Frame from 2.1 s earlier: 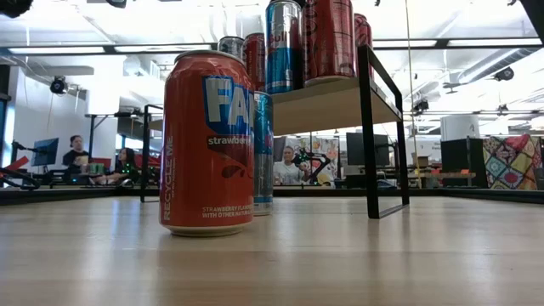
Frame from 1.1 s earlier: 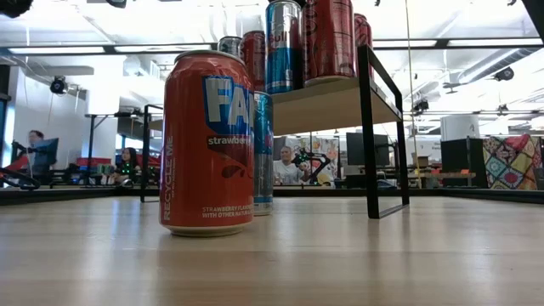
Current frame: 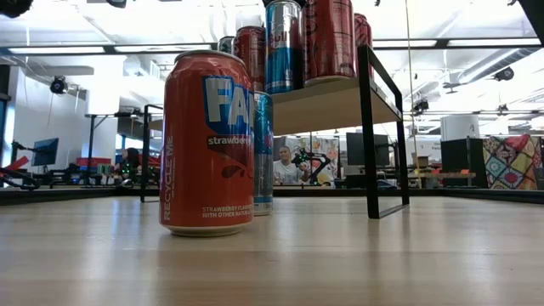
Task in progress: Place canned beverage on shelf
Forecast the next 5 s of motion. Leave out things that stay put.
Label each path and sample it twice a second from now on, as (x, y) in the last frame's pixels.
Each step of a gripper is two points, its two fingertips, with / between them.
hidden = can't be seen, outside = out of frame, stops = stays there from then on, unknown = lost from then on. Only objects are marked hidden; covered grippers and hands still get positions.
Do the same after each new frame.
red strawberry Fanta can: (207, 143) (207, 143) (207, 143) (207, 143) (207, 143) (207, 143) (208, 143) (209, 146) (194, 126) (146, 45) (178, 40)
robot's left gripper: outside outside outside outside outside (219, 8)/outside (226, 46)/(219, 21) (229, 100)/(228, 98) (218, 108)/(212, 110) (173, 19)/(151, 7) (188, 20)/(179, 18)
robot's right gripper: (258, 45)/(258, 46) (265, 2)/(265, 2) outside outside outside outside outside outside outside outside outside

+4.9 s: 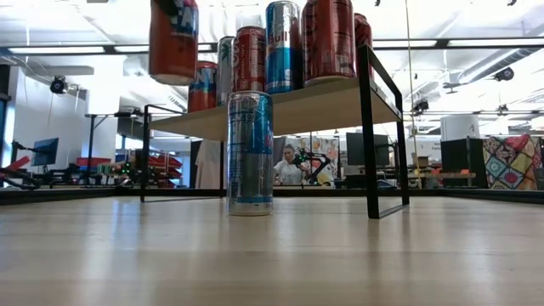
red strawberry Fanta can: (174, 37) (193, 56) (196, 67) (200, 72) (201, 74) stops
robot's left gripper: (186, 17)/(176, 13) (203, 40)/(194, 37) (206, 53)/(197, 48) (211, 62)/(203, 59) (211, 55)/(204, 51) (208, 18)/outside (170, 3)/outside (191, 30)/(193, 28) (198, 52)/(198, 52) (196, 60)/(196, 60) (184, 49)/(184, 49)
robot's right gripper: outside outside outside outside outside outside outside outside outside outside (310, 1)/(310, 1)

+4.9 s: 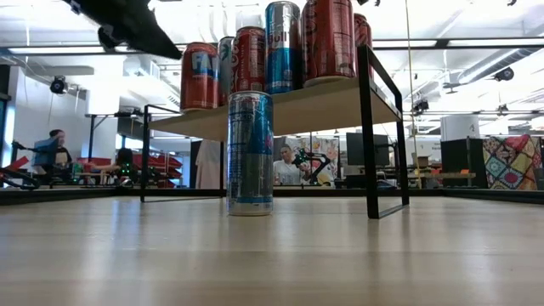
red strawberry Fanta can: (200, 77) (200, 77) (199, 77) (199, 77) (199, 77) (198, 77) (196, 78) (196, 78) (193, 79) stops
robot's left gripper: (180, 56)/(180, 56) (209, 50)/(209, 50) (197, 59)/(197, 59) (211, 33)/(211, 33) (206, 31)/(206, 31) (200, 39)/(200, 39) (185, 30)/(185, 30) (216, 34)/(216, 34) (201, 52)/(201, 52) (184, 51)/(184, 51) (198, 43)/(198, 43)

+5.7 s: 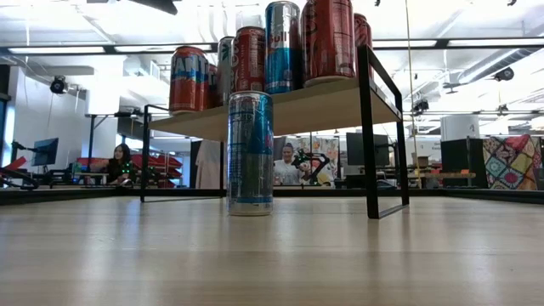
red strawberry Fanta can: (189, 81) (189, 81) (189, 81) (188, 81) (186, 81) (182, 80) (180, 80) (180, 81) stops
robot's left gripper: (177, 15)/(177, 15) (183, 6)/(183, 6) (185, 34)/(185, 34) (183, 46)/(183, 46) (177, 51)/(177, 51) (178, 50)/(178, 50) (183, 18)/(183, 18) (183, 55)/(183, 55) (178, 60)/(178, 60) (175, 62)/(175, 62) (173, 55)/(173, 55)
robot's right gripper: outside (309, 1)/(309, 1) (310, 6)/(310, 6) (311, 6)/(311, 6) (311, 6)/(311, 6) (311, 6)/(311, 6) (311, 7)/(311, 7) (312, 9)/(312, 9) (312, 9)/(312, 9) (313, 11)/(313, 11) (314, 14)/(314, 14)

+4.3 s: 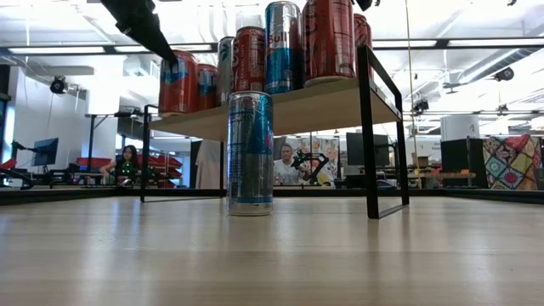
robot's left gripper: (175, 62)/(175, 62) (174, 59)/(174, 59) (168, 35)/(168, 35) outside outside outside outside outside outside outside outside
robot's right gripper: (312, 10)/(313, 10) (313, 12)/(313, 12) (309, 6)/(309, 6) outside outside outside outside stops

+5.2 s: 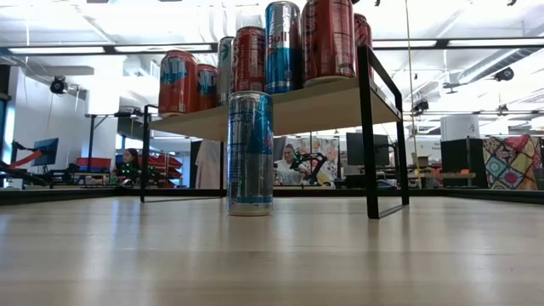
white Celsius can: hidden hidden hidden hidden (66, 4) (159, 10) (182, 37) (199, 56) (204, 62) (213, 65) (212, 65)
robot's left gripper: outside outside outside outside outside outside (187, 5)/outside (205, 26)/(188, 20) (212, 33)/(194, 27) (219, 33)/(200, 28) (217, 34)/(200, 30)
robot's right gripper: outside outside outside outside outside (318, 5)/(318, 5) stops

